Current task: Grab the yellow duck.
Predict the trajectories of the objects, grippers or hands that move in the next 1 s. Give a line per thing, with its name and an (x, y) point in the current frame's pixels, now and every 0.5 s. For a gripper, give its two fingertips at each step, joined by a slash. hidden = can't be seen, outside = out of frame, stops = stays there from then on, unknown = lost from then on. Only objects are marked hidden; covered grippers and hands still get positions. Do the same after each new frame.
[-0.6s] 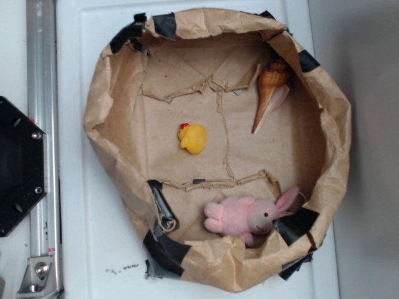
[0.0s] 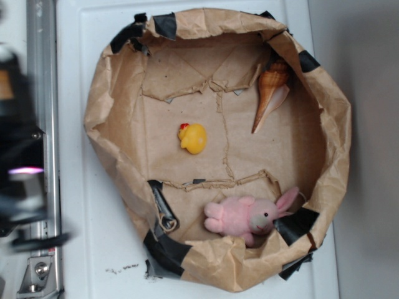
robot's right gripper: (86, 99)/(99, 180) (217, 86)/(223, 146) (206, 110)/(204, 165)

